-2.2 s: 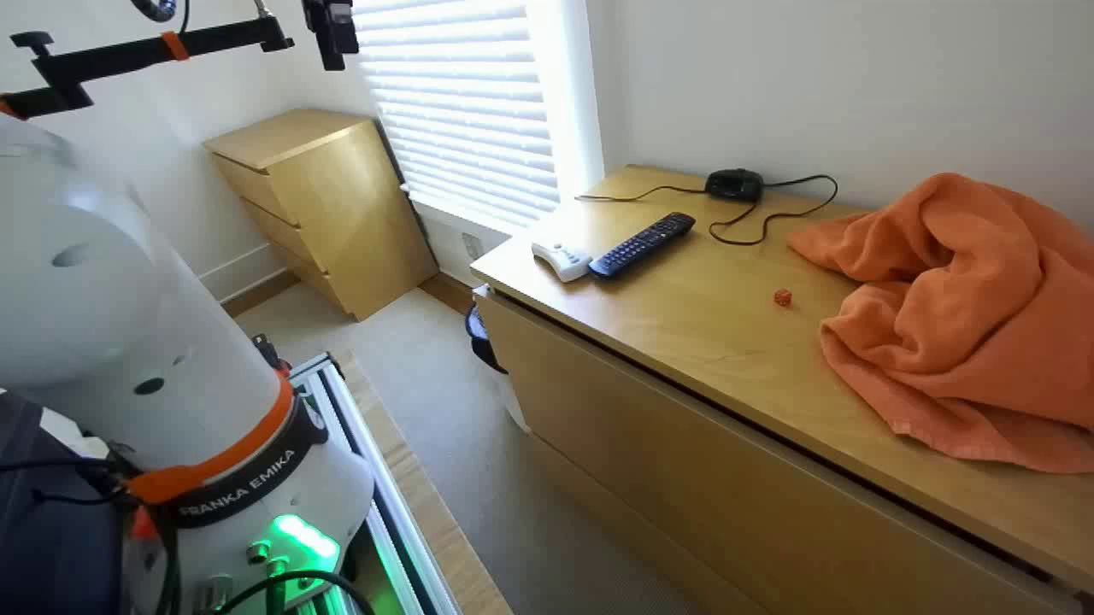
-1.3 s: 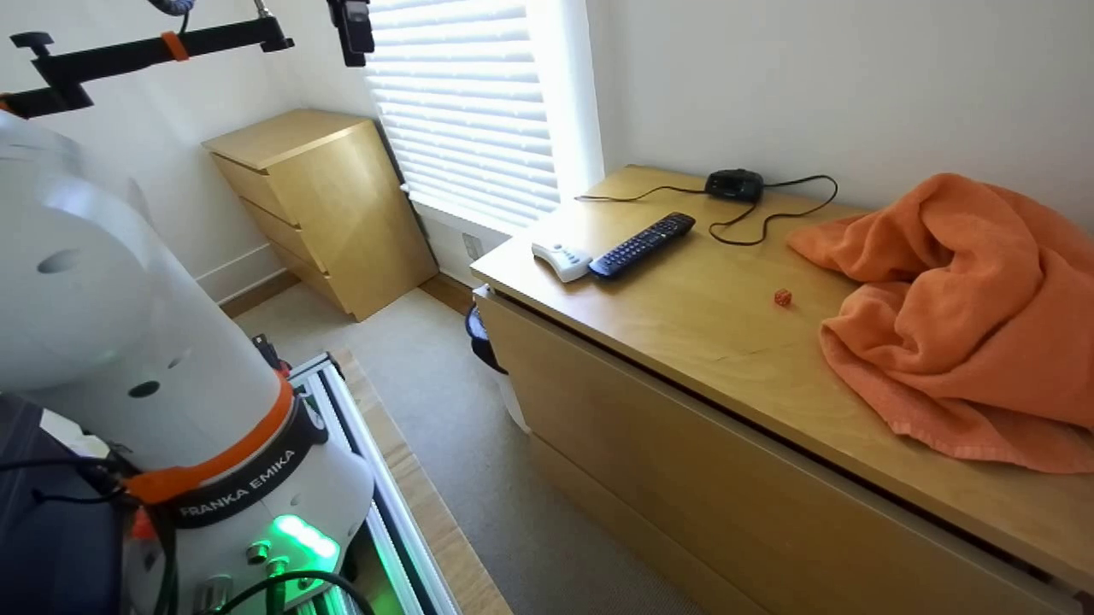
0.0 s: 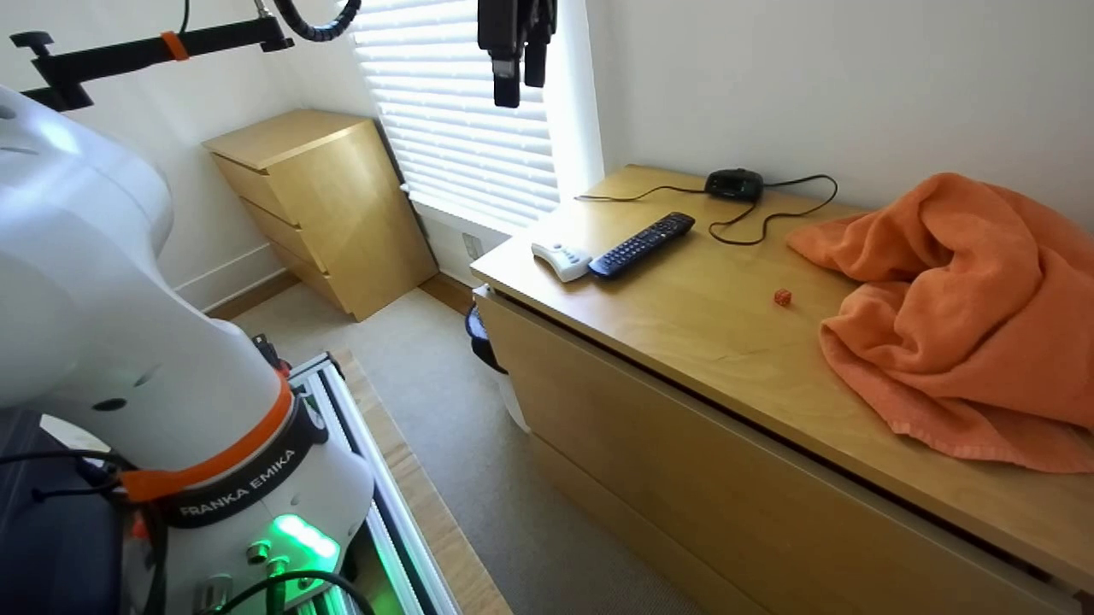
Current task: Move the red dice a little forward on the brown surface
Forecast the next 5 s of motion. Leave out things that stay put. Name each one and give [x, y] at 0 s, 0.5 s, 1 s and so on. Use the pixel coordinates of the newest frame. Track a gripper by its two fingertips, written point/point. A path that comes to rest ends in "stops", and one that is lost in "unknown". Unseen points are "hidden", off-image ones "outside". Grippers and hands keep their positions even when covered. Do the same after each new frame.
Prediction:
gripper: [512, 108]/[536, 90] [534, 115]/[568, 97] [656, 194]/[705, 165] [694, 222]/[754, 200] [703, 231]/[763, 209] [743, 296]/[781, 271] [757, 313]/[789, 286] [768, 323]/[797, 294] [772, 318]/[797, 287] [770, 309]/[798, 280] [776, 310]/[795, 292]

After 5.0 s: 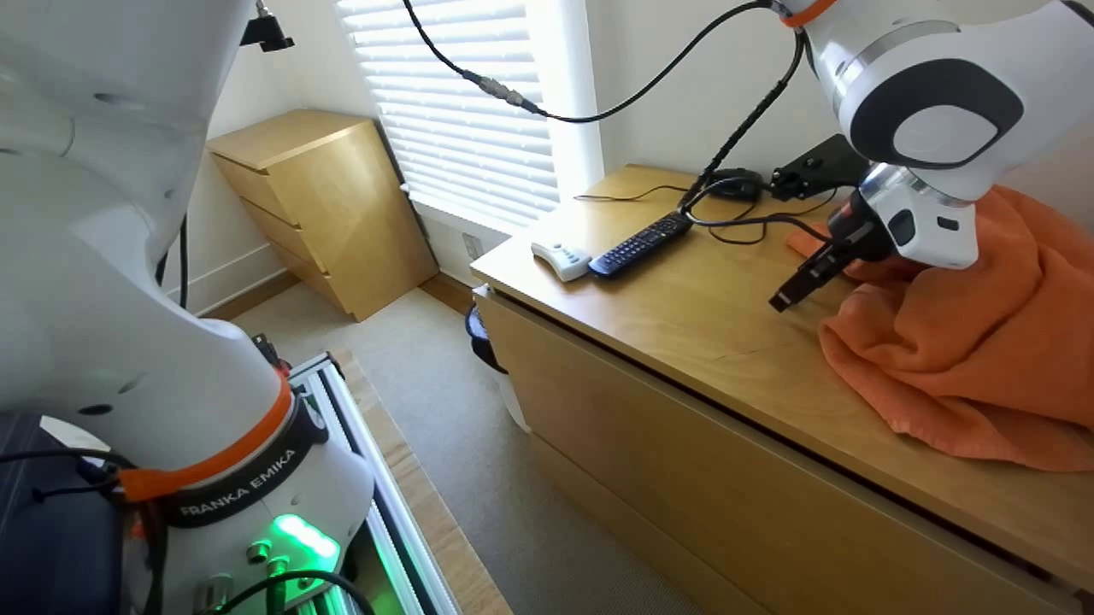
red dice: hidden [783, 297] [774, 283] [781, 273] [791, 276] [793, 281] stops
gripper: [776, 310]/[795, 292] [782, 304]/[788, 299] [769, 289]/[774, 284] [782, 274]/[787, 269] [795, 275]/[799, 270] [794, 282]/[799, 277] [794, 284]/[799, 280] [798, 287]/[803, 282] [788, 299]/[805, 283] [786, 295]/[809, 270] [815, 275]/[832, 248]

